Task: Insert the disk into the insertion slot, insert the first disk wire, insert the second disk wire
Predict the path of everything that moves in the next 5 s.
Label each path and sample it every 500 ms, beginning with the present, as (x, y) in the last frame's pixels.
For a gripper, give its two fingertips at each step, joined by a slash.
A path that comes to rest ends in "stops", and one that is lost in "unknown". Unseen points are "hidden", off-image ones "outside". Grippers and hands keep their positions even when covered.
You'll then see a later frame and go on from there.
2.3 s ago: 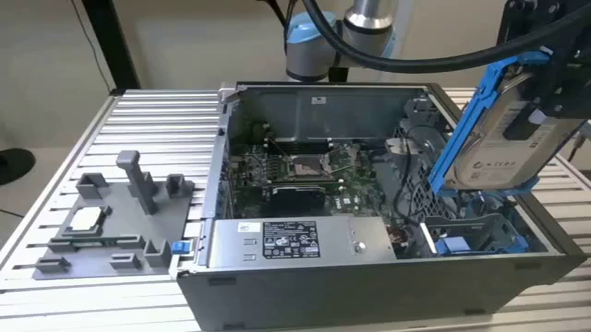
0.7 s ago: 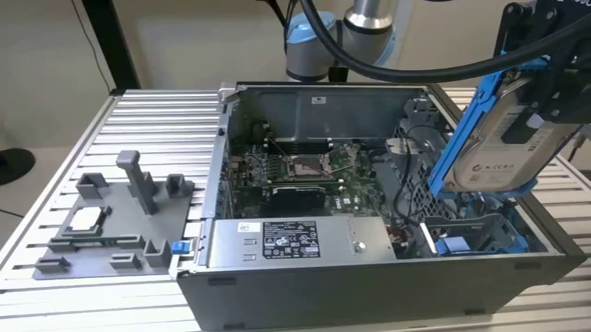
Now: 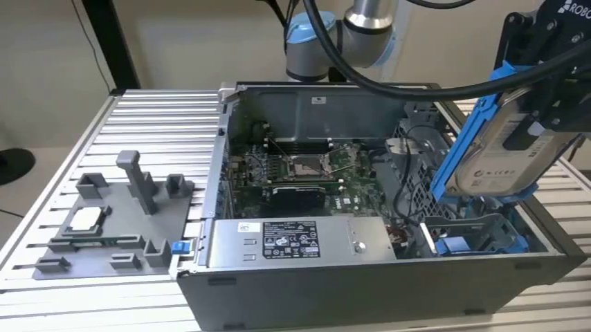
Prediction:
hard disk in blue caddy: (515, 139) (515, 141) (516, 142) (516, 143) (516, 145) (515, 147) (515, 148) (515, 148) (516, 151) (518, 156) (516, 160)
gripper: (505, 140)/(505, 140) (505, 141)/(505, 141) (505, 141)/(505, 141) (505, 142)/(505, 142) (505, 145)/(505, 145) (505, 147)/(505, 147) (505, 147)/(505, 147) (505, 147)/(505, 147) (505, 149)/(505, 149) (509, 154)/(509, 154) (507, 159)/(507, 159)

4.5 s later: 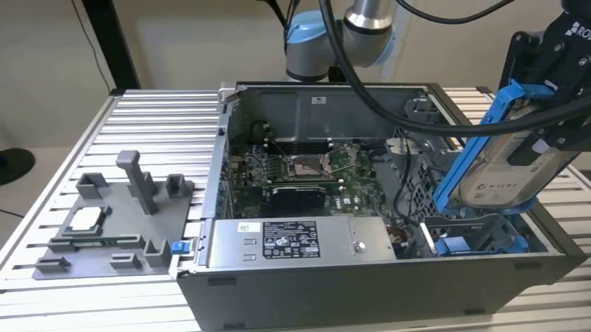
hard disk in blue caddy: (518, 156) (516, 160) (513, 165) (510, 169) (507, 172) (506, 173) (506, 174) (506, 177) (505, 179) (505, 182) (505, 184)
gripper: (509, 154)/(509, 154) (507, 159)/(507, 159) (502, 164)/(502, 164) (498, 169)/(498, 169) (498, 170)/(498, 170) (497, 171)/(497, 171) (496, 173)/(496, 173) (499, 174)/(499, 174) (498, 177)/(498, 177) (497, 180)/(497, 180) (496, 183)/(496, 183)

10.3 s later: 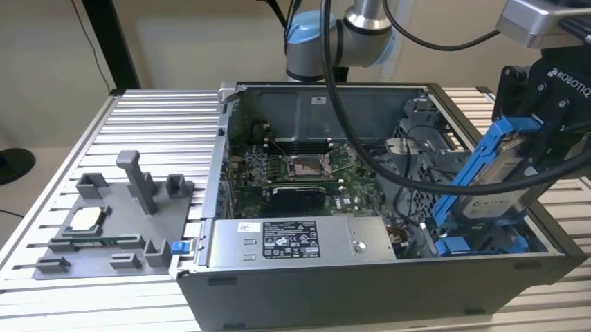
hard disk in blue caddy: (512, 178) (509, 181) (507, 185) (504, 189) (502, 192) (500, 194) (497, 197) (493, 203) (491, 206) (489, 207) (479, 220)
gripper: (504, 175)/(504, 175) (503, 177)/(503, 177) (500, 182)/(500, 182) (498, 186)/(498, 186) (496, 188)/(496, 188) (494, 189)/(494, 189) (490, 193)/(490, 193) (486, 198)/(486, 198) (483, 202)/(483, 202) stops

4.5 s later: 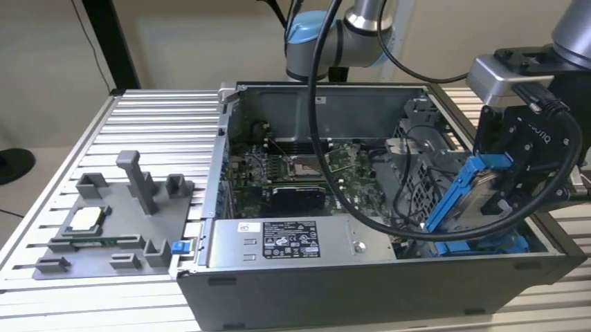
hard disk in blue caddy: (489, 207) (479, 220) (469, 232) (459, 244) (453, 252) stops
gripper: (483, 202)/(483, 202) (483, 203)/(483, 203) (471, 169)/(510, 227) (471, 167)/(511, 224) (472, 163)/(513, 221) (473, 162)/(514, 219) (470, 159)/(510, 216) (467, 154)/(506, 208) (465, 152)/(502, 205) stops

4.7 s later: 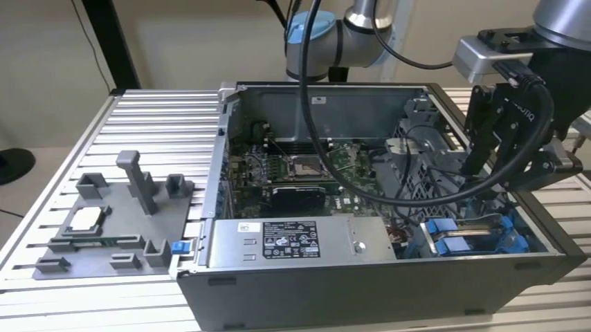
gripper: (463, 153)/(500, 206) (463, 153)/(500, 206) (463, 155)/(499, 207) (463, 156)/(499, 208) (474, 186)/(474, 186) (474, 186)/(474, 186) (474, 186)/(474, 186) (474, 187)/(474, 187) (476, 189)/(476, 189) (482, 191)/(482, 191) (487, 193)/(487, 193)

